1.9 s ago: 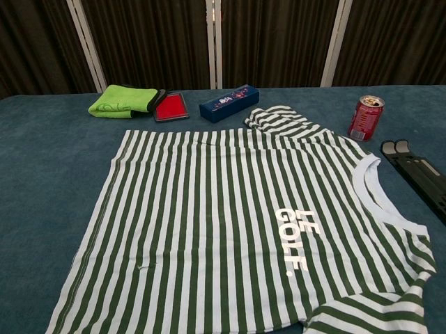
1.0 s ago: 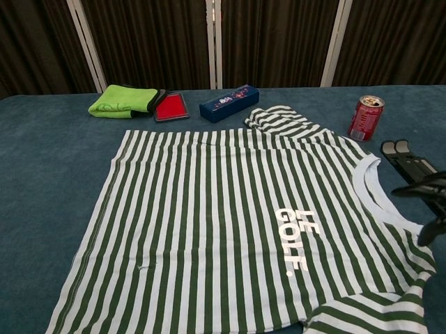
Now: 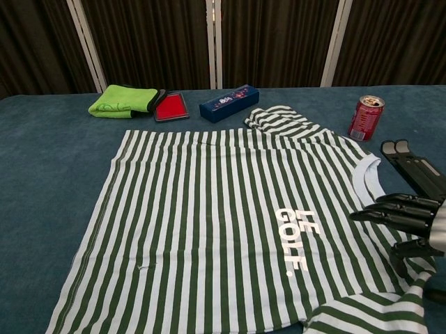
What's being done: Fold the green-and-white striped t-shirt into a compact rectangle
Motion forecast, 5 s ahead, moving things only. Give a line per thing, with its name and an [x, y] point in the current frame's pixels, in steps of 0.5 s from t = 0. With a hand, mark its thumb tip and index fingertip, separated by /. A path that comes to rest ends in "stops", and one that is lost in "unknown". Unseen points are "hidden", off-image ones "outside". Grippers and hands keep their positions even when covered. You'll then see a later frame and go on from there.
green-and-white striped t-shirt: [241, 232] [242, 232] [242, 232] [242, 232] [242, 232] [242, 232] [242, 232] [241, 232] [236, 238] [229, 253] [227, 264]
left robot hand: outside outside [0, 306]/[54, 257] [11, 328]/[60, 291] [35, 333]/[77, 310] [57, 332]/[88, 317] [72, 328]/[85, 313] [65, 322]/[77, 312] [36, 331]/[50, 321] [9, 333]/[19, 330] [0, 333]/[5, 333]
right robot hand: [424, 294]/[403, 276] [425, 287]/[417, 277] [423, 285]/[414, 274] [420, 285]/[412, 274] [423, 284]/[414, 272] [426, 282]/[415, 270] [424, 282]/[414, 269] [420, 286]/[408, 275] [426, 298]/[413, 289] [440, 325]/[430, 322] [445, 333]/[439, 333]

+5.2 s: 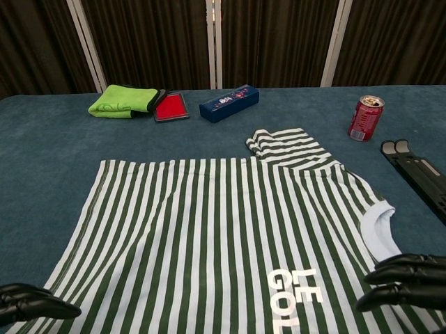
green-and-white striped t-shirt: [227, 268] [227, 271] [227, 273] [227, 273] [229, 272] [230, 261] [229, 243] [222, 222] [216, 210] [216, 207] [218, 205]
left robot hand: [0, 333]/[3, 333] [0, 333]/[3, 333] [0, 333]/[3, 333] [0, 333]/[3, 333] [0, 333]/[3, 333] [6, 315]/[8, 311] [37, 230]/[44, 219] [66, 188]/[74, 177] [69, 173]/[75, 163] [73, 168]/[78, 158] [78, 167]/[84, 156]
right robot hand: [445, 333]/[440, 333] [445, 333]/[442, 333] [445, 333]/[443, 333] [445, 333]/[443, 333] [445, 333]/[443, 333] [437, 317]/[432, 308] [393, 238]/[378, 227] [349, 179]/[338, 170] [342, 168]/[335, 160] [337, 164]/[330, 156] [334, 158]/[328, 150]

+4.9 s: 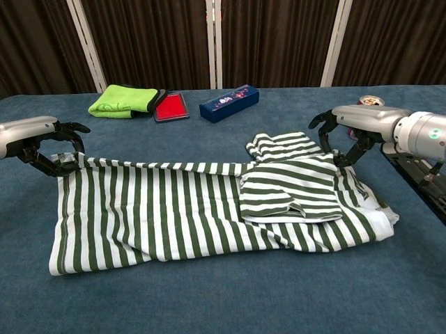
left robot hand: [75, 167]/[81, 156] [85, 168]/[90, 157] [87, 169]/[91, 158] [77, 172]/[73, 124] [36, 148]/[40, 87] outside outside outside outside outside outside
right robot hand: [335, 161]/[328, 152] [333, 153]/[326, 145] [334, 153]/[328, 145] [334, 152]/[328, 145] [332, 151]/[326, 143] [333, 149]/[327, 141] [330, 151]/[318, 118] [329, 129]/[315, 85] [304, 123]/[287, 96] [278, 139]/[265, 127] [273, 144]/[261, 134]

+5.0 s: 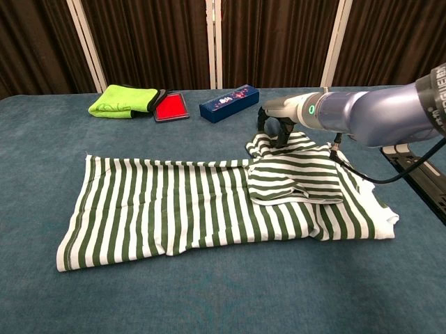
right robot hand: [272, 144]/[261, 134] [282, 144]/[276, 138] [284, 141]/[279, 137] [286, 141]/[280, 136] [299, 150]/[288, 140] [309, 156]/[296, 147] [319, 167]/[305, 158] [312, 175]/[294, 166] [305, 186]/[278, 167] [321, 167]/[287, 124] [410, 111]/[388, 66]

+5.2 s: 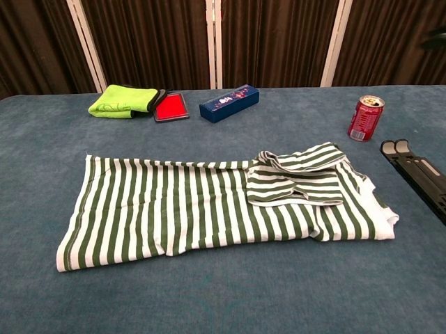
green-and-white striped t-shirt: [221, 202] [221, 202] [221, 202] [221, 202] [221, 202] [222, 201] [223, 201] [224, 202] [224, 201] [209, 202] [144, 204]
left robot hand: outside [55, 212]/[92, 173] [66, 217]/[99, 186] [62, 222]/[95, 191] [79, 223]/[111, 197] [90, 217]/[116, 201] [96, 216]/[115, 205] [101, 214]/[112, 208] [98, 209]/[108, 202] [73, 203]/[85, 196] outside

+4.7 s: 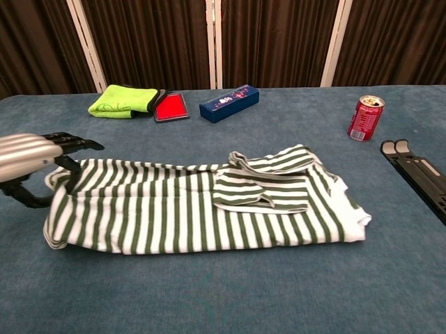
green-and-white striped t-shirt: [197, 202] [98, 205] [43, 205] [77, 196] [114, 202] [120, 205] stops
left robot hand: [55, 200]/[68, 192] outside outside [17, 132]/[40, 118] [116, 169]/[134, 156] [160, 201]/[185, 152] [130, 202]/[161, 139] [118, 215]/[151, 149] [154, 223]/[185, 154] [179, 215]/[207, 145] [138, 178]/[157, 113]

